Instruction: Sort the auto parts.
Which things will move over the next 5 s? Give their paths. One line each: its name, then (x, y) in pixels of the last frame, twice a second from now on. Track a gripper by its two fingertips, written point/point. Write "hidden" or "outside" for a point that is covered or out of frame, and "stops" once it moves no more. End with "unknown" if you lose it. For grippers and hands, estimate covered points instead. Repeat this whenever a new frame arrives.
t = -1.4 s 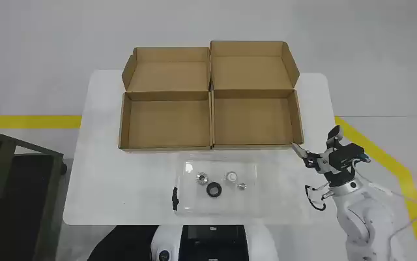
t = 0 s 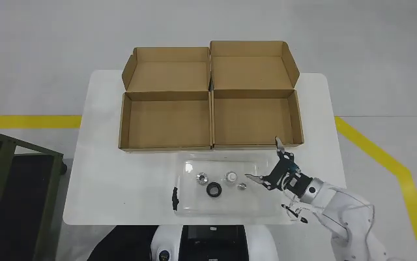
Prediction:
small white bottle: (231, 177) (231, 177) (231, 177) (231, 177) (231, 175) (235, 161) (243, 148) (257, 136) (258, 124) (239, 118) (232, 119)
robot's right gripper: (245, 177)/(272, 139) (229, 199)/(247, 155) (224, 200)/(237, 159) (224, 184)/(229, 168) (225, 181)/(229, 168) (222, 172)/(228, 157) (242, 147)/(250, 130) (260, 141)/(267, 123) (250, 128)/(257, 114) (231, 119)/(241, 110) (223, 119)/(232, 111)

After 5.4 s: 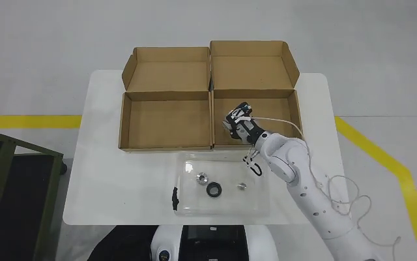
small metal fitting with yellowish cap: (242, 187) (242, 187) (242, 187) (242, 187) hidden hidden hidden hidden (231, 174) (225, 167) (229, 157)
robot's right gripper: (223, 121)/(232, 114) (218, 131)/(240, 111) (220, 142)/(250, 107) (225, 184)/(244, 139) (233, 202)/(245, 158) (238, 198)/(247, 162) (240, 195)/(245, 169) (239, 186)/(240, 180) (234, 181)/(235, 175) (222, 169)/(225, 163) (225, 156)/(229, 149)

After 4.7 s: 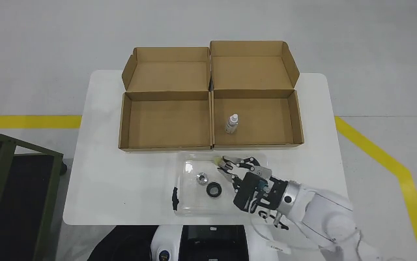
small metal fitting with yellowish cap: (222, 162) (234, 153) (247, 144) (243, 131) (244, 123) hidden hidden (250, 137) stops
robot's right gripper: (219, 166)/(222, 160) (235, 151)/(239, 143) (244, 148)/(249, 140) (238, 133)/(242, 127) (247, 122)/(251, 118) (252, 122)/(256, 119) (248, 126)/(251, 122) (241, 130)/(252, 119) (241, 128)/(255, 112) (233, 150)/(247, 129) (222, 182)/(230, 157)

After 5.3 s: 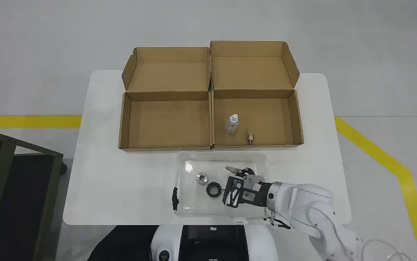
black cylindrical sleeve: (214, 189) (214, 189) (214, 189) (214, 189) (212, 188) (217, 181) (214, 173) (211, 164) (215, 151) (223, 141) (218, 139)
robot's right gripper: (222, 192)/(229, 166) (222, 201)/(226, 175) (214, 206)/(218, 175) (209, 203)/(212, 175) (208, 197)/(210, 178) (211, 191)/(215, 171) (209, 185)/(214, 163) (203, 175)/(210, 151) (209, 161)/(216, 137) (219, 149)/(226, 127) (216, 146)/(223, 125)

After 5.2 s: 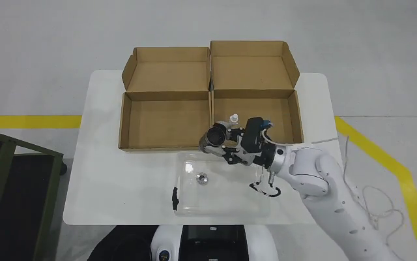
black cylindrical sleeve: (212, 139) (206, 135) (199, 132) hidden hidden hidden (199, 134) stops
robot's right gripper: (205, 147)/(214, 127) (188, 135)/(198, 117) (189, 131)/(199, 116) (187, 136)/(196, 122) (182, 143)/(201, 113) (174, 164)/(190, 120) (190, 199)/(197, 152) (198, 202)/(203, 158) (199, 191)/(202, 163) (196, 185)/(198, 174) (191, 181)/(193, 168)

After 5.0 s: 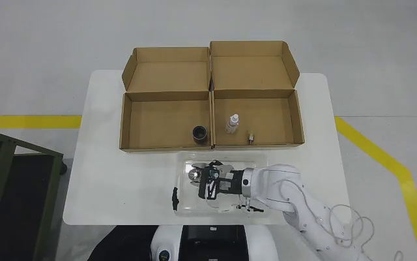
silver metal bushing: (195, 175) (216, 153) (239, 132) (229, 131) (214, 130) (190, 129) (179, 129) hidden hidden hidden (178, 132)
robot's right gripper: (191, 181)/(193, 168) (212, 160)/(215, 144) (242, 137)/(245, 121) (239, 135)/(241, 119) (203, 141)/(209, 128) (178, 141)/(184, 129) (172, 133)/(178, 122) (171, 135)/(176, 126) (171, 138)/(178, 124) (158, 134)/(167, 115) (172, 140)/(197, 95)

